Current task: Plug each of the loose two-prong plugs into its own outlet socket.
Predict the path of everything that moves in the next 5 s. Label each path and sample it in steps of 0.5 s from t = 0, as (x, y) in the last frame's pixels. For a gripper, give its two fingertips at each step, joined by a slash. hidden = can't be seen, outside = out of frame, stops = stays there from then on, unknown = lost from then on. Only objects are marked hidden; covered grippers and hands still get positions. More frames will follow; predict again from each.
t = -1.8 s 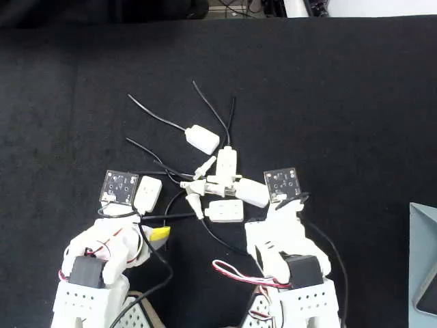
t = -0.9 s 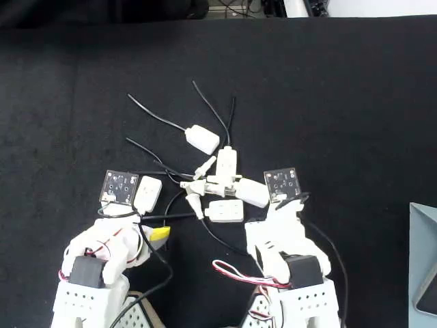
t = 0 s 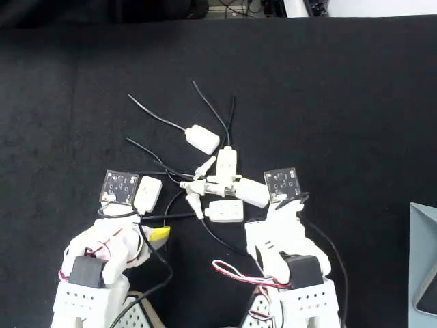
white two-prong plug with black cord: (195, 204) (195, 204) (195, 204) (195, 204) (195, 204) (195, 204) (194, 204) (188, 215) (182, 225) stops
left gripper: (170, 228)/(168, 233) (165, 225)/(163, 230) (151, 218)/(150, 222) (132, 207)/(134, 212) (125, 202)/(127, 207) stops
right gripper: (250, 220)/(255, 219) (250, 220)/(255, 219) (258, 198)/(263, 196) (259, 180)/(265, 177) (230, 177)/(238, 173) (193, 178)/(205, 171) (184, 188)/(199, 176) (182, 197)/(196, 183) (180, 203)/(193, 189) (182, 203)/(193, 192) (185, 203)/(193, 193)

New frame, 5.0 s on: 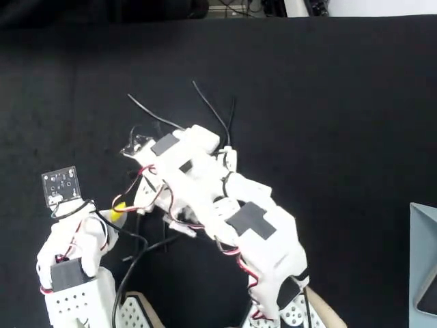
white two-prong plug with black cord: hidden hidden hidden hidden (227, 176) (205, 193) (194, 205) (195, 205) (197, 202) (203, 196) (211, 193)
left gripper: (125, 202)/(127, 207) (125, 202)/(127, 207) (123, 198)/(124, 203) (113, 177)/(111, 180) (102, 156)/(98, 157) (151, 159)/(146, 158) (190, 166)/(185, 165) (194, 172)/(190, 169) (174, 169)/(169, 167) (137, 167)/(132, 165) (125, 185)/(120, 183)
right gripper: (185, 203)/(193, 193) (212, 193)/(221, 185) (233, 184)/(242, 177) (226, 177)/(235, 172) (218, 170)/(229, 167) (196, 189)/(207, 183) (184, 201)/(196, 194) (185, 200)/(197, 193) (186, 197)/(197, 189) (191, 193)/(202, 185) (199, 190)/(210, 184)

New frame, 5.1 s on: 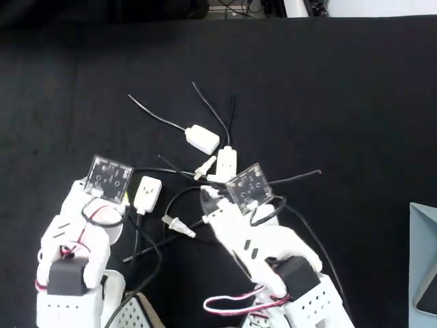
white two-prong plug with black cord: (212, 193) (226, 186) (225, 186) (225, 187) (225, 187) (225, 187) (225, 187) (225, 187) (225, 187) (225, 187) (233, 185)
white outlet socket with black cord: (147, 195) (147, 195) (146, 195) (138, 189) (129, 181) (125, 180) (105, 178) (100, 178) (102, 178) (100, 178) (132, 189)
left gripper: (126, 191)/(121, 189) (152, 191)/(137, 189) (156, 195)/(135, 193) (148, 187)/(129, 186) (136, 176)/(120, 176) (131, 179)/(116, 178) (112, 169)/(96, 171) (116, 169)/(92, 172) (125, 174)/(95, 176) (113, 174)/(94, 176) (144, 191)/(126, 185)
right gripper: (201, 189)/(212, 184) (216, 182)/(227, 178) (216, 182)/(226, 179) (216, 182)/(226, 179) (216, 182)/(226, 179) (216, 182)/(226, 179) (216, 182)/(226, 179) (216, 182)/(226, 179) (216, 182)/(226, 179) (216, 182)/(226, 179) (223, 180)/(233, 177)

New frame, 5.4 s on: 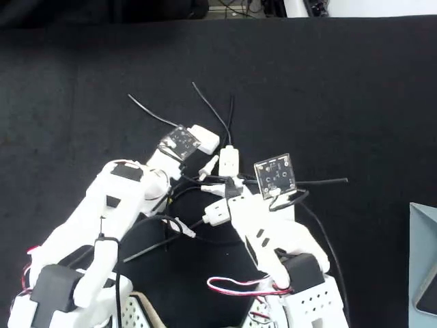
white two-prong plug with black cord: (238, 184) (238, 184) (238, 184) (203, 185) (173, 186) (166, 185) stops
left gripper: (169, 204)/(152, 191) (173, 206)/(152, 191) (152, 190)/(135, 183) (122, 185)/(116, 185) (98, 180)/(101, 186) (98, 179)/(100, 184) (98, 179)/(100, 184) (98, 179)/(100, 184) (98, 179)/(100, 184) (127, 194)/(119, 193) (157, 210)/(137, 201)
right gripper: (228, 178)/(239, 175) (228, 178)/(239, 175) (227, 178)/(238, 174) (192, 181)/(203, 175) (163, 184)/(173, 176) (155, 183)/(165, 176) (157, 183)/(168, 176) (155, 186)/(166, 178) (156, 191)/(173, 178) (186, 181)/(200, 173) (216, 172)/(228, 167)

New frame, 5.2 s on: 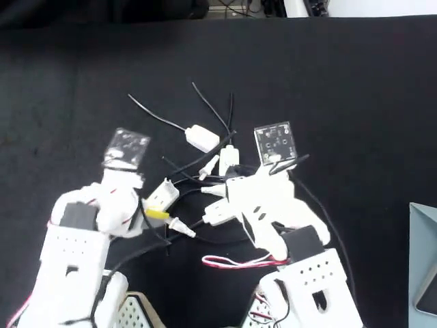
white two-prong plug with black cord: (167, 187) (165, 185) (161, 172) (161, 111) (171, 82) (184, 87) hidden hidden hidden hidden hidden
white outlet socket with black cord: (161, 198) (158, 197) (151, 182) (151, 125) (161, 98) (165, 97) hidden hidden hidden hidden hidden
white outlet socket with black cord: (202, 139) (202, 139) (202, 139) (202, 139) (202, 139) (202, 139) (203, 139) (208, 139) (211, 135) (213, 135) (218, 127)
left gripper: (169, 216)/(145, 204) (168, 205)/(148, 196) (162, 187)/(143, 179) (163, 129)/(144, 122) (173, 98)/(153, 94) (181, 97)/(149, 96) (195, 154)/(173, 139) (201, 150)/(190, 143) (192, 135)/(184, 134) (207, 146)/(200, 139) (215, 138)/(207, 128)

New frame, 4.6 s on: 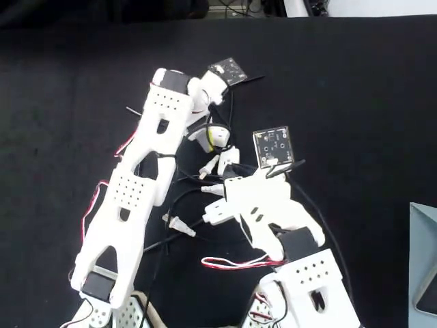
white outlet socket with black cord: (213, 135) (219, 124) (201, 119) (175, 115) (158, 125) (147, 162) (144, 194) stops
left gripper: (211, 150)/(204, 141) (216, 135)/(208, 124) (197, 130)/(190, 118) (172, 126)/(165, 114) (154, 134)/(147, 123) (143, 171)/(135, 160) (137, 208)/(128, 196) (127, 205)/(118, 200) (119, 202)/(113, 203) (115, 204)/(112, 207) (114, 202)/(113, 207)
right gripper: (226, 167)/(236, 165) (226, 167)/(236, 165) (226, 167)/(236, 165) (226, 167)/(236, 165) (226, 167)/(236, 165) (226, 167)/(236, 165) (226, 167)/(236, 165) (226, 172)/(236, 169) (234, 187)/(243, 182) (246, 190)/(254, 184) (258, 189)/(265, 182)

